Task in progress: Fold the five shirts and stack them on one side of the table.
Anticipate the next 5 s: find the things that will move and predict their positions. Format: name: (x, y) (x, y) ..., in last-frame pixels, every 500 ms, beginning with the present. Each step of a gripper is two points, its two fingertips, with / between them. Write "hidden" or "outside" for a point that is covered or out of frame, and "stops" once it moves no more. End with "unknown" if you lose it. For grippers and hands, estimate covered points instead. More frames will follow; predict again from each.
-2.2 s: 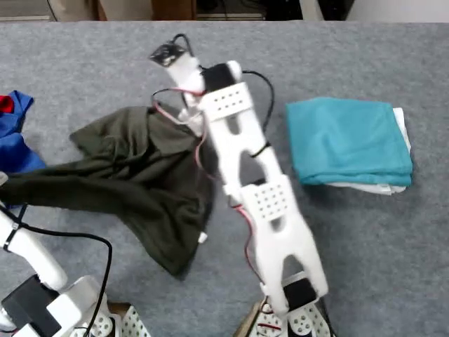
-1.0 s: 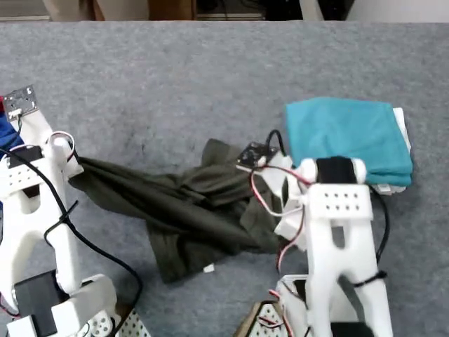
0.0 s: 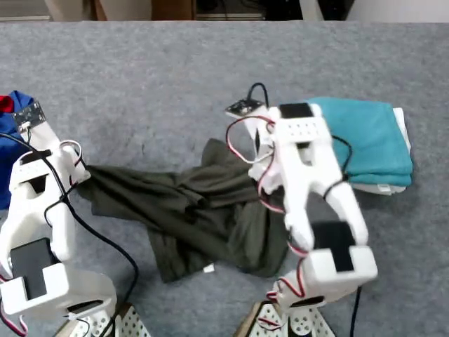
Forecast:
right gripper: (259, 180)/(277, 171) (244, 175)/(263, 167) (239, 177)/(257, 169) (243, 179)/(259, 172) (235, 182)/(250, 174) (229, 182)/(244, 174) (221, 186)/(236, 177) (223, 190)/(238, 181) (236, 191)/(251, 183) (234, 193)/(245, 186) (238, 191)/(246, 186)

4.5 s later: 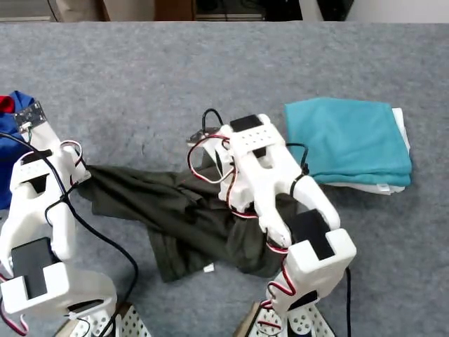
olive green printed T-shirt: (200, 209) (200, 209) (201, 209) (201, 208) (201, 198) (201, 182) (204, 177) (203, 170) (190, 163) (182, 171) (172, 170)
left gripper: (83, 178)/(86, 176) (83, 178)/(86, 176) (83, 178)/(86, 176) (83, 177)/(86, 175) (74, 163)/(77, 161) (61, 143)/(65, 140) outside outside outside outside outside
right gripper: (234, 193)/(245, 186) (238, 191)/(246, 186) (243, 189)/(248, 186) (247, 179)/(250, 177) (256, 141)/(260, 139) (285, 94)/(291, 92) (329, 71)/(338, 70) (361, 47)/(373, 47) (356, 21)/(368, 20) (342, 9)/(354, 8) (284, 6)/(294, 4)

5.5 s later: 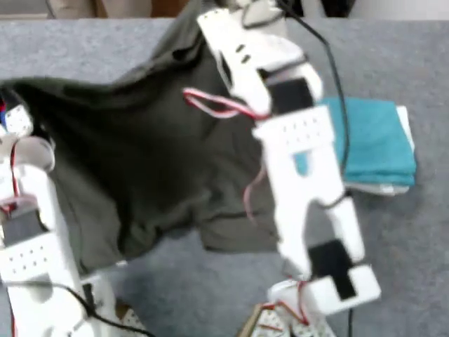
olive green printed T-shirt: (160, 156) (164, 160) (173, 174) (179, 185) (180, 188) stops
left gripper: (2, 87)/(6, 86) (27, 101)/(31, 99) (56, 147)/(60, 146) (78, 189)/(83, 189) (85, 209)/(89, 209) (85, 219)/(90, 219) (85, 224)/(106, 239) (74, 211)/(99, 223) (63, 188)/(84, 185) (66, 180)/(83, 173) (65, 188)/(74, 182)
right gripper: (204, 2)/(210, 0) (205, 18)/(210, 16) (226, 67)/(230, 64) (246, 125)/(250, 122) (261, 172)/(265, 169) (268, 193)/(273, 189) (262, 202)/(276, 191) (260, 182)/(279, 168) (244, 148)/(264, 135) (225, 132)/(241, 123) (231, 132)/(243, 125)

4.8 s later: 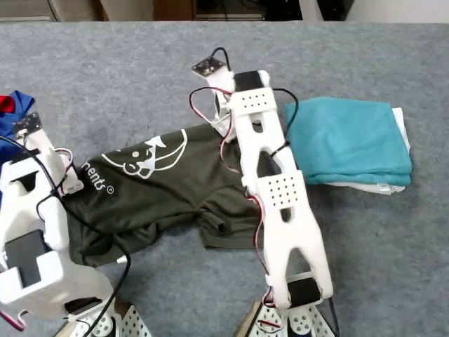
left gripper: (70, 186)/(80, 180) (58, 189)/(71, 182) (57, 199)/(75, 192) (68, 227)/(88, 226) (70, 235)/(91, 235) (59, 212)/(79, 210) (52, 196)/(69, 191) (48, 189)/(64, 183) (44, 182)/(59, 175) (44, 193)/(59, 185) (56, 210)/(71, 203)
right gripper: (228, 135)/(240, 128) (232, 125)/(246, 117) (231, 120)/(247, 110) (231, 130)/(247, 121) (233, 135)/(249, 126) (238, 131)/(255, 122) (244, 130)/(261, 122) (250, 135)/(267, 127) (257, 140)/(274, 132) (241, 186)/(256, 175) (225, 207)/(239, 194)

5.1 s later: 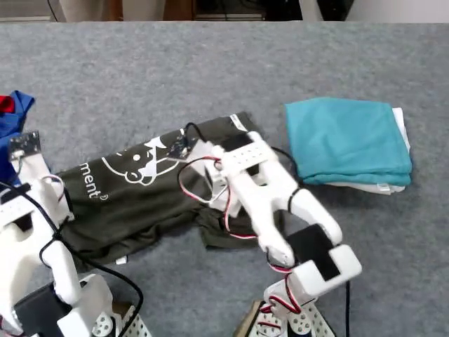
right gripper: (222, 209)/(236, 196) (215, 214)/(227, 200) (207, 219)/(219, 205) (201, 224)/(212, 209) (202, 226)/(212, 213) (205, 227)/(211, 218) (208, 228)/(210, 224) (218, 243)/(221, 238) (226, 243)/(229, 236) (230, 231)/(234, 219) (230, 212)/(235, 196)

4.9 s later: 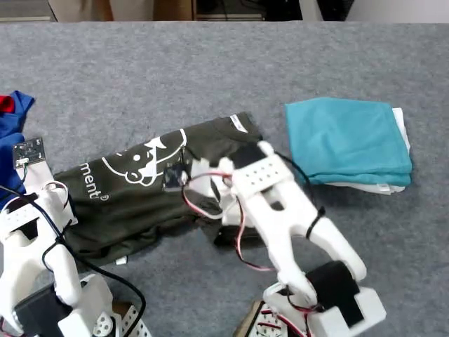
right gripper: (232, 220)/(237, 205) (222, 177)/(228, 160) (221, 178)/(226, 161) (225, 209)/(229, 193) (227, 229)/(231, 213) (226, 228)/(230, 216) (228, 226)/(230, 218) (229, 224)/(231, 216) (229, 222)/(232, 215) (230, 221)/(232, 215) (231, 218)/(234, 211)

